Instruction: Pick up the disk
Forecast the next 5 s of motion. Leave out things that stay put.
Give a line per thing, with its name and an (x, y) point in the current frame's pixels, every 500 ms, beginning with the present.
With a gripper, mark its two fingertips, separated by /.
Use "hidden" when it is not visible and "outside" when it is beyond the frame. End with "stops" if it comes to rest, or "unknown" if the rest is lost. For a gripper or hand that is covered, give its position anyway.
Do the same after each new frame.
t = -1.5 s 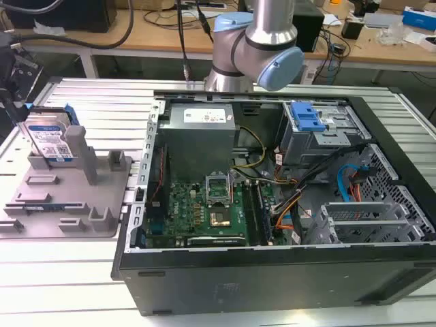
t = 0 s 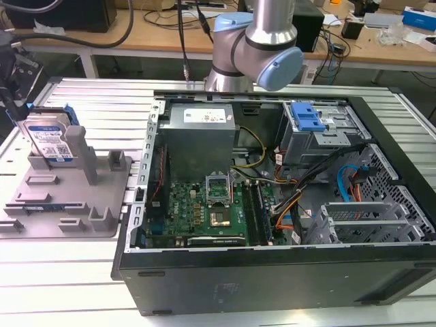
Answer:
robot gripper: (20, 123)/(29, 112) (20, 114)/(28, 104) (20, 106)/(26, 96) (20, 98)/(25, 87) (20, 96)/(25, 86) (18, 96)/(26, 87) (17, 96)/(26, 87) (13, 95)/(30, 87) (5, 94)/(36, 87) (5, 96)/(36, 88) (5, 98)/(34, 89)

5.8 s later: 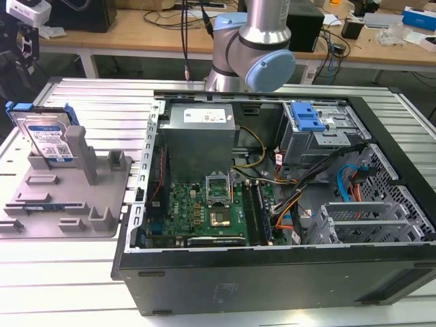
robot gripper: (5, 100)/(33, 89) (6, 101)/(31, 88) (7, 102)/(30, 88) (8, 103)/(28, 88) (9, 103)/(27, 88) (10, 103)/(26, 87) (10, 104)/(26, 88) (10, 106)/(24, 89) (10, 108)/(24, 92) (12, 111)/(24, 94) (13, 112)/(25, 96)

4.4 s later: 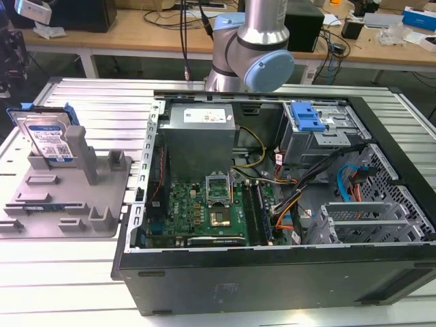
robot gripper: (12, 110)/(24, 94) (13, 112)/(25, 95) (14, 113)/(26, 97) (16, 114)/(28, 98) (18, 117)/(29, 101) (20, 119)/(31, 103) (21, 121)/(32, 104) (22, 122)/(32, 106) stops

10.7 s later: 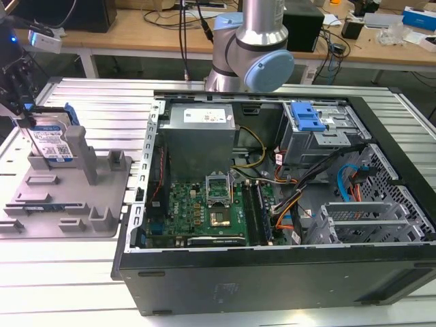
hard disk in blue caddy: (49, 136) (49, 136) (48, 134) (47, 131) (44, 125) (40, 116) (35, 105) (29, 90) (21, 70) (15, 52) (10, 37)
robot gripper: (29, 128)/(33, 118) (29, 128)/(33, 118) (28, 126)/(32, 116) (26, 122)/(30, 112) (23, 116)/(27, 105) (18, 105)/(22, 95) (11, 92)/(16, 82) (5, 79)/(10, 69) outside outside outside

